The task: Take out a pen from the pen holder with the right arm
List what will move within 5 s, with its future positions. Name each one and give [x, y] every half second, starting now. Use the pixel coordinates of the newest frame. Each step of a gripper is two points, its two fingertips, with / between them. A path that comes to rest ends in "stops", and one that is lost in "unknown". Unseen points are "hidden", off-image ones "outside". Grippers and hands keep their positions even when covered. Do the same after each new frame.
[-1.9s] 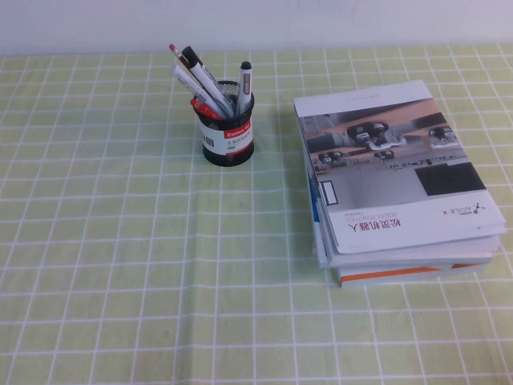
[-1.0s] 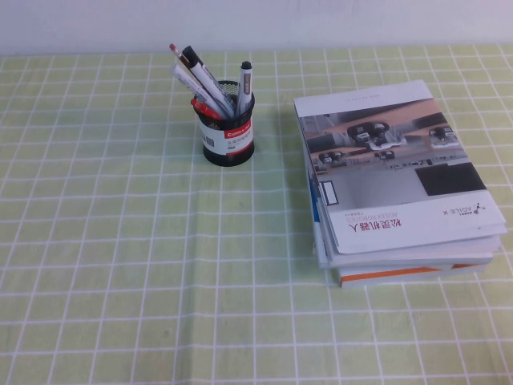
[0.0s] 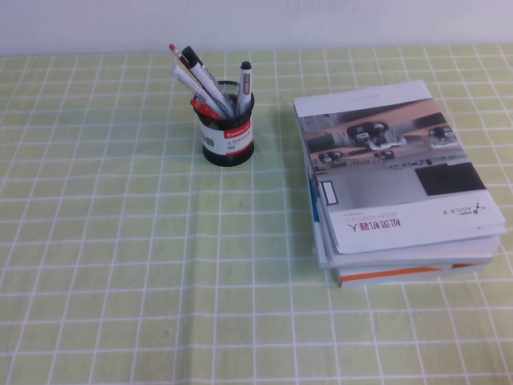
black robot gripper: outside outside outside outside outside [430, 208]/[425, 174] [295, 182]/[300, 131] [247, 161]/[246, 108] [221, 137]/[221, 95] [220, 131]/[223, 91] [219, 124]/[224, 87]

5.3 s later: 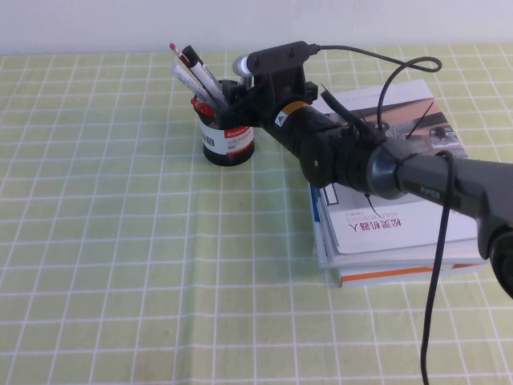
white marker with black cap: [243, 106] [243, 106] [243, 106] [244, 105] [244, 105] [244, 96] [244, 57] [247, 8] [256, 91] [265, 173] [260, 217]
black robot gripper: [218, 120]/[224, 85] [221, 118]/[230, 84] [223, 116]/[235, 84] [224, 115]/[236, 90] [225, 114]/[237, 96] [223, 98]/[235, 83] [219, 69]/[230, 59] outside outside [232, 155]/[250, 159] [235, 163]/[258, 173]

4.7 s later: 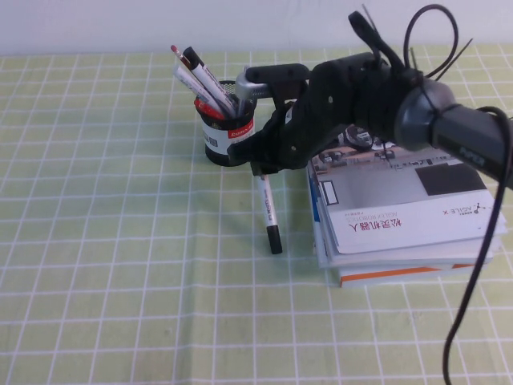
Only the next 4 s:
white marker with black cap: [269, 206] [255, 224] [227, 250] stops
black robot gripper: [232, 155]/[250, 159] [236, 168]/[263, 183] [238, 166]/[265, 183] [296, 109]/[296, 96] [331, 75]/[314, 44] outside outside outside outside

